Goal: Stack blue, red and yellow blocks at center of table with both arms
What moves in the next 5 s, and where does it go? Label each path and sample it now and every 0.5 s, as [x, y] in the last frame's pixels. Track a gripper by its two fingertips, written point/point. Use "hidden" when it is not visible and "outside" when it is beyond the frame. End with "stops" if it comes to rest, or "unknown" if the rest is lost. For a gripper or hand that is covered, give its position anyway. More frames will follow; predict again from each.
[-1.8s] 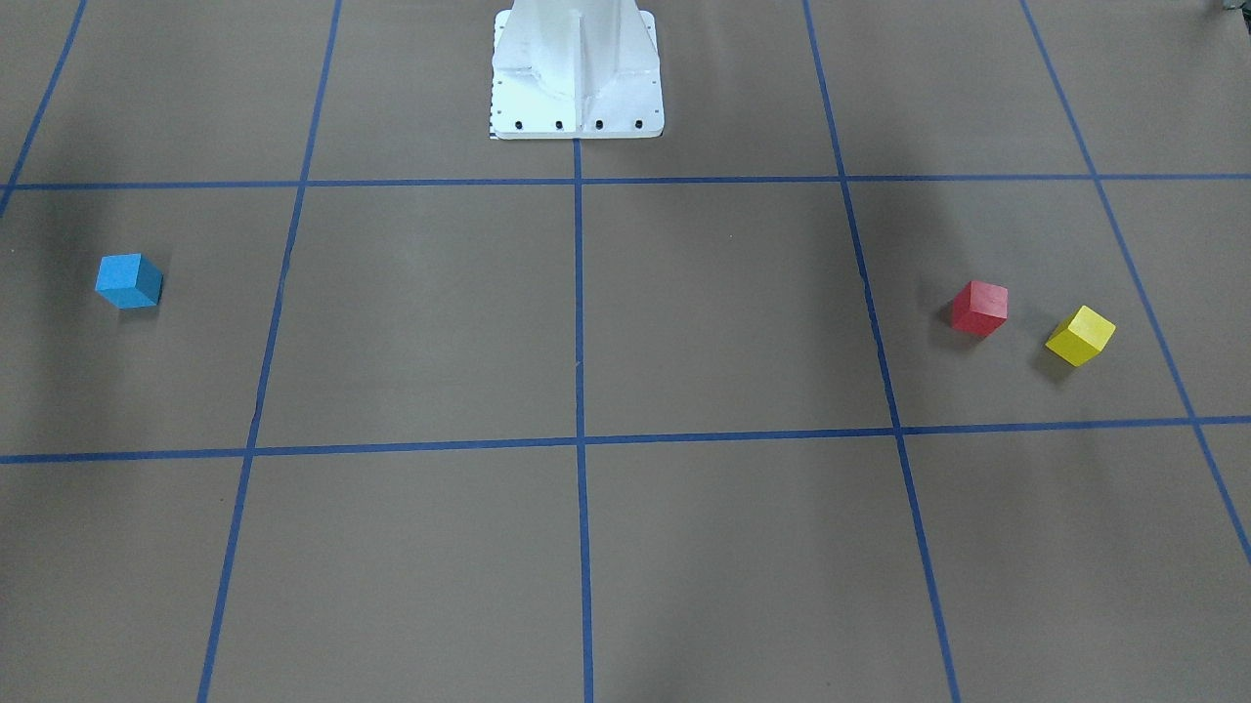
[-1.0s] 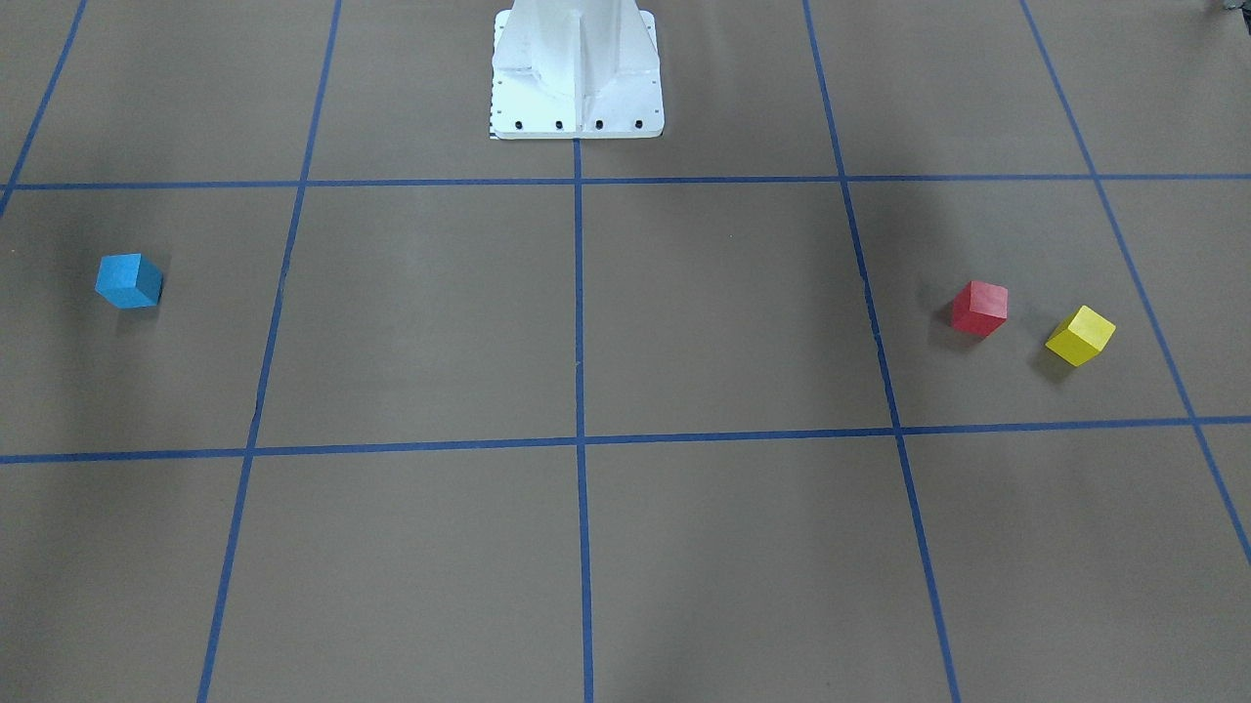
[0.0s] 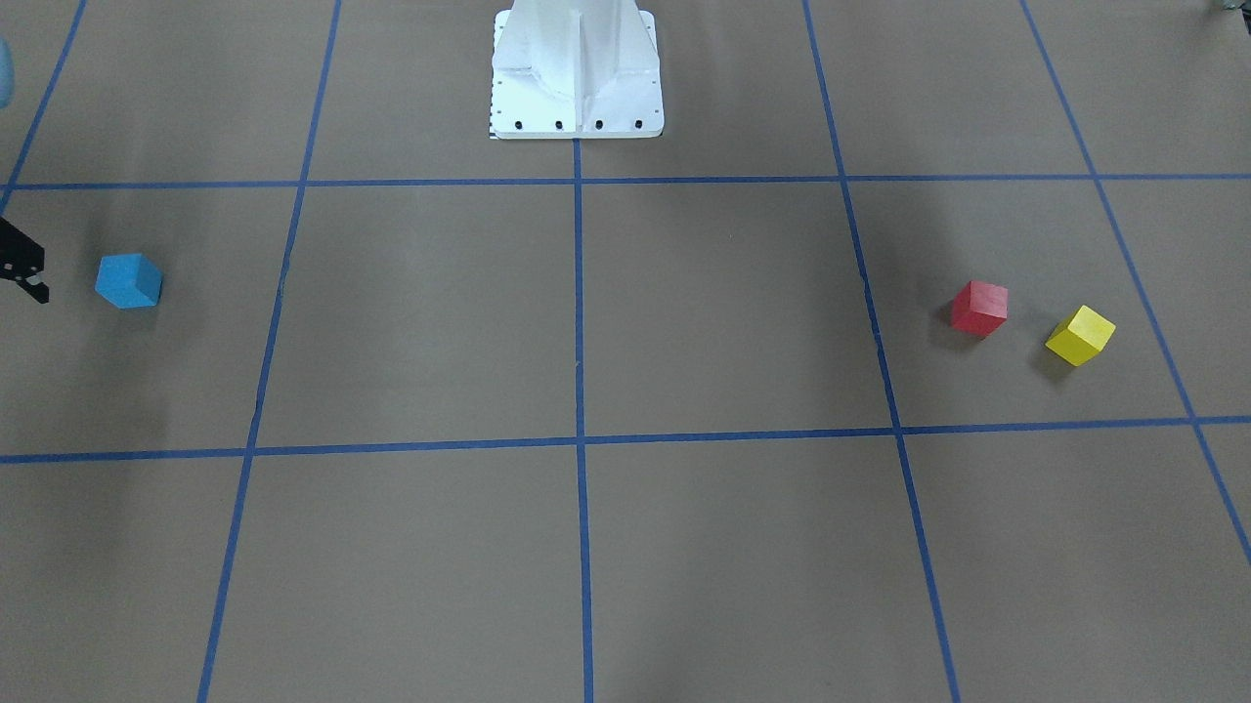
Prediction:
blue block: [129, 281] [129, 281] [129, 281] [128, 283] [155, 292] [272, 325] [406, 358] [535, 359] [571, 360] stops
robot's right gripper: [42, 299]/outside [145, 277]/[72, 291] [150, 284]/[78, 295] [157, 291]/[105, 300] [188, 299]/[149, 308] [289, 344]/[249, 353] [442, 368]/[401, 377] [575, 373]/[536, 379] [598, 370]/[559, 373] [610, 369]/[558, 371] [614, 373]/[538, 379]

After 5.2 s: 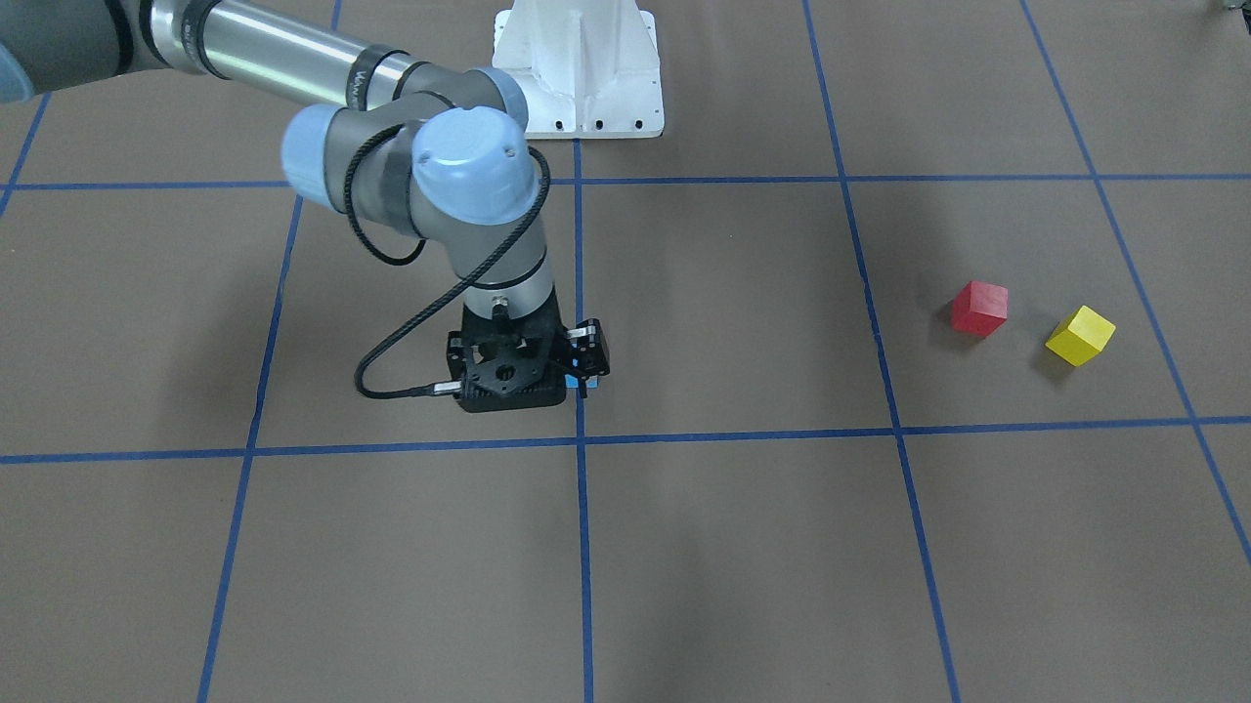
red block: [979, 309] [979, 309] [979, 309] [977, 308] [974, 307] [952, 312] [926, 318] [826, 330] [676, 346] [634, 345] [604, 342]
robot's left gripper: outside [1215, 337]/[1138, 314] [1062, 332]/[994, 318] [1017, 323]/[952, 309] [995, 319]/[941, 305] [983, 311]/[947, 301] [968, 318]/[927, 311] [857, 339]/[812, 336] [697, 356]/[652, 357] [616, 344]/[572, 345] [603, 358]/[561, 357]
robot's right gripper: [580, 394]/[498, 402] [334, 436]/[237, 456] [80, 398]/outside [27, 369]/outside [23, 372]/outside [23, 372]/outside [14, 364]/outside outside outside stops

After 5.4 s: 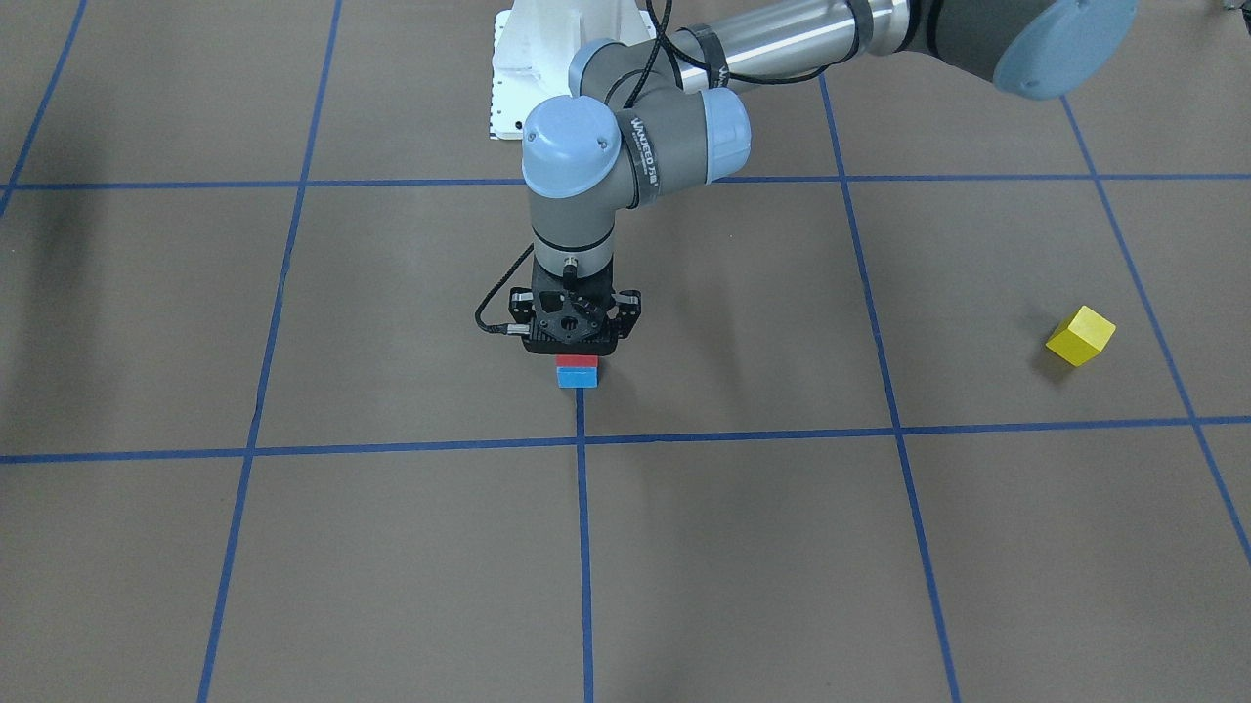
robot's left gripper: [598, 352]/[557, 351] [596, 351]/[555, 349] [598, 353]/[557, 350] [600, 356]/[559, 354] [600, 355]/[558, 353] [599, 355]/[558, 353] [597, 355]/[556, 353] [605, 353]/[550, 350] [608, 344]/[534, 338] [754, 349]/[672, 333] [1065, 373]/[973, 344]

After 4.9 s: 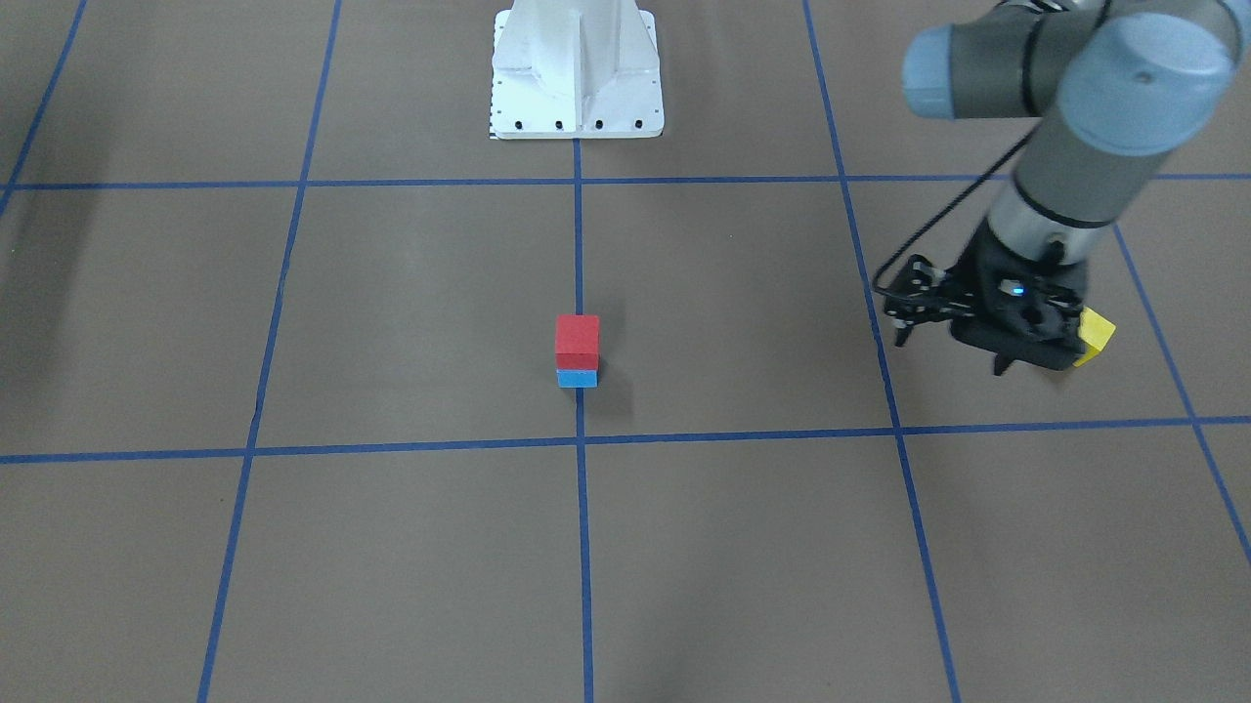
yellow block: [1079, 336] [1079, 336] [1079, 336] [1079, 336] [1079, 336] [1079, 336] [1078, 336] [1068, 334] [1059, 333] [1026, 352] [915, 380]
robot's left gripper: [986, 368]/[897, 342] [1224, 373]/[1136, 338] [1207, 358]/[1130, 330] [1126, 345]/[1058, 321] [1127, 338]/[1061, 310] [1127, 342]/[1062, 312] [1107, 345]/[1044, 315] [1099, 348]/[1040, 320] [1076, 346]/[1040, 328] [1037, 366]/[999, 351] [947, 398]/[905, 387]

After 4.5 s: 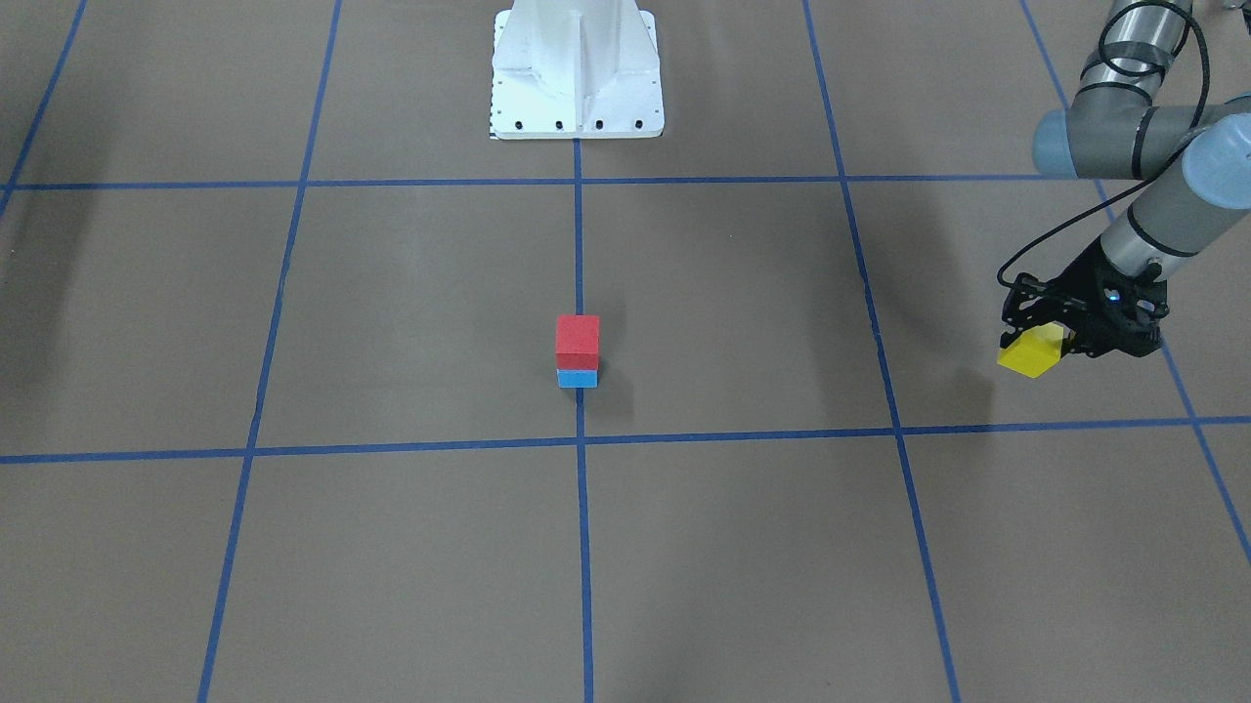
yellow block: [1034, 350] [923, 378] [789, 365] [640, 327] [610, 321] [589, 318] [577, 317] stops
robot's left gripper: [1042, 363]/[1004, 347] [957, 397]/[915, 386] [796, 381]/[752, 374] [660, 335]/[612, 334] [604, 327]/[559, 328] [598, 323]/[555, 323] [599, 326]/[555, 326] [600, 330]/[557, 330] stops

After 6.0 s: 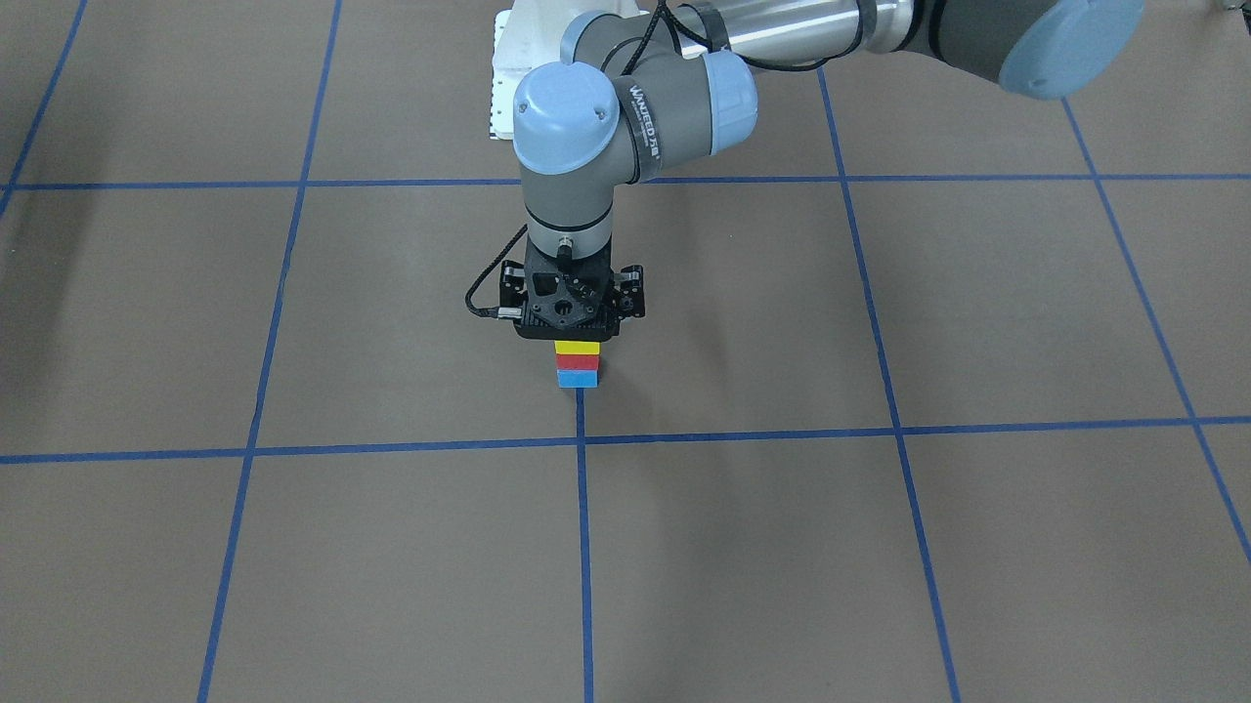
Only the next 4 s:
robot's left gripper: [612, 331]/[537, 327] [641, 292]/[560, 284] [858, 270]/[774, 250] [1148, 274]/[1057, 245] outside/[1228, 247] outside outside outside outside

